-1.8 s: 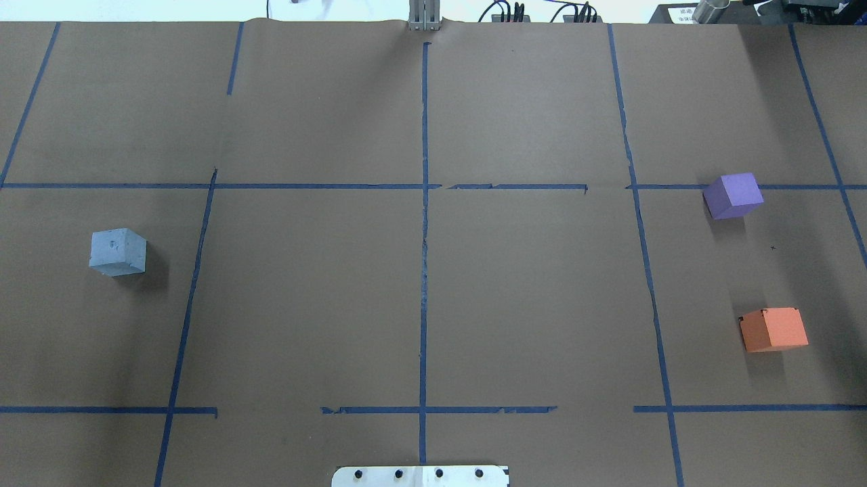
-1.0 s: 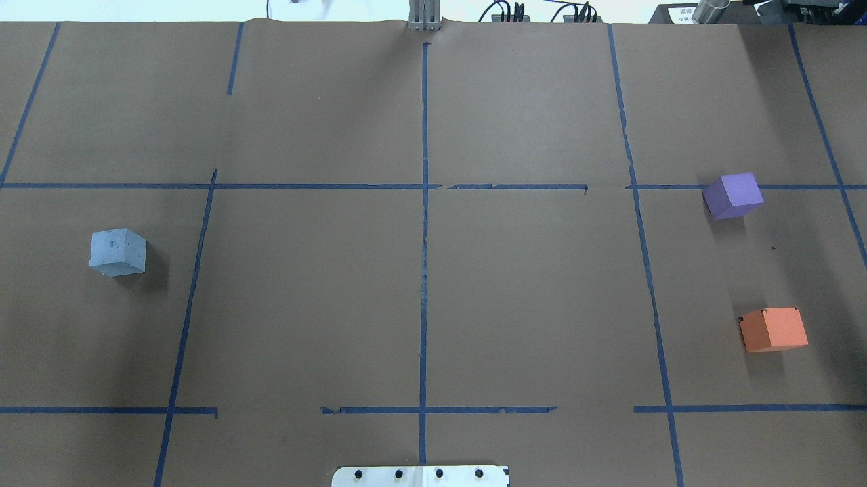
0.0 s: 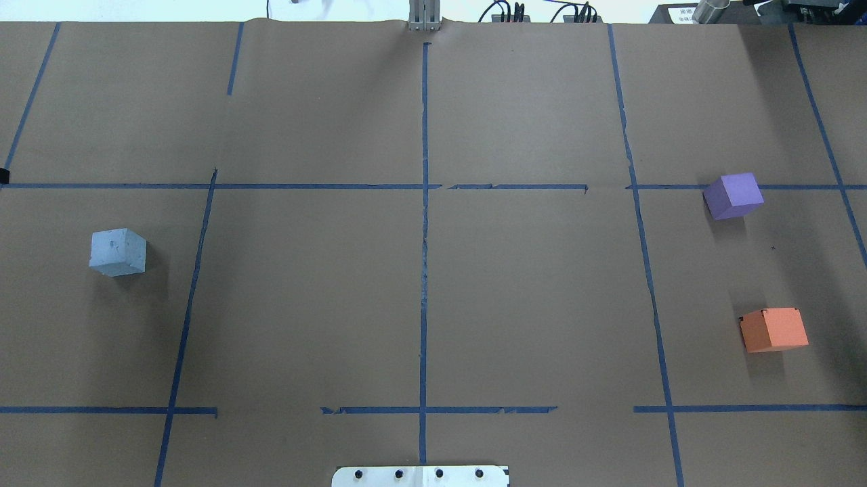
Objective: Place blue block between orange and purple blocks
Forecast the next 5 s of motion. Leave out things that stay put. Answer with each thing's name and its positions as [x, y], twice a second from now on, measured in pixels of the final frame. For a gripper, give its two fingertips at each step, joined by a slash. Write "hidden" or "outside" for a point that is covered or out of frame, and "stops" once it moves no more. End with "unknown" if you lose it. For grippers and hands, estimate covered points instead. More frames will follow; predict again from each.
light blue block: [118, 252] [118, 252] [118, 252] [118, 252] [152, 232] [249, 211] [363, 233] [413, 247] stops
robot's left gripper: outside/[2, 177] [58, 224]/[108, 215] [93, 243]/[142, 238] [97, 251]/[145, 247] [132, 235]/[159, 233] [245, 202]/[272, 202] [363, 230]/[391, 230] [401, 246]/[430, 246] [379, 228]/[429, 227] [248, 153]/[302, 158] [12, 111]/[66, 123]
robot's right gripper: outside outside outside outside outside outside outside outside outside outside [864, 176]/outside

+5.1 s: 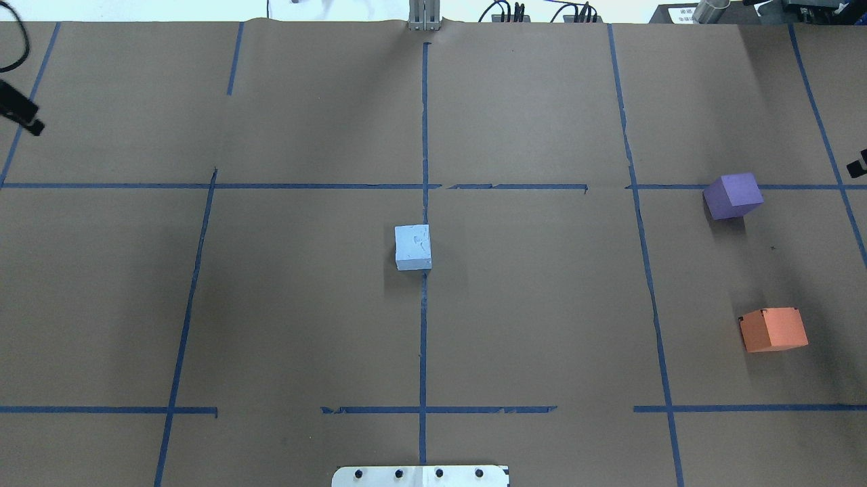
light blue block: [413, 248] [413, 248] [413, 248] [413, 248] [413, 248] [413, 247] [413, 246] [515, 239] [618, 232] [712, 235] [752, 256]
robot's left gripper: outside/[39, 130] outside outside stops
robot's right gripper: [850, 173]/outside [695, 160]/[744, 153] [536, 190]/[588, 187] [404, 206]/[457, 206] [384, 228]/[435, 227] [393, 245]/[442, 243] [397, 242]/[430, 241] [428, 217]/[455, 218] [571, 212]/[600, 211] [701, 231]/[728, 228] [737, 254]/[765, 251]

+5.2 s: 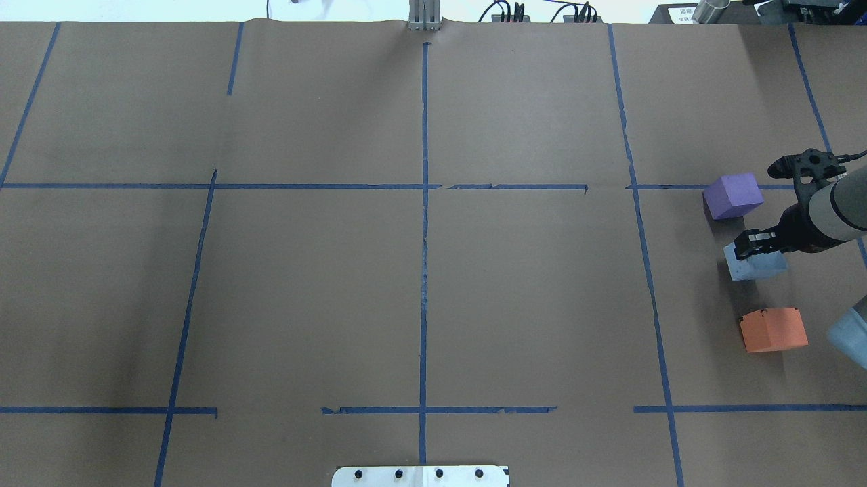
robot's right gripper: [738, 255]/[765, 253] [733, 250]/[779, 246] [817, 214]/[866, 206] outside outside stops

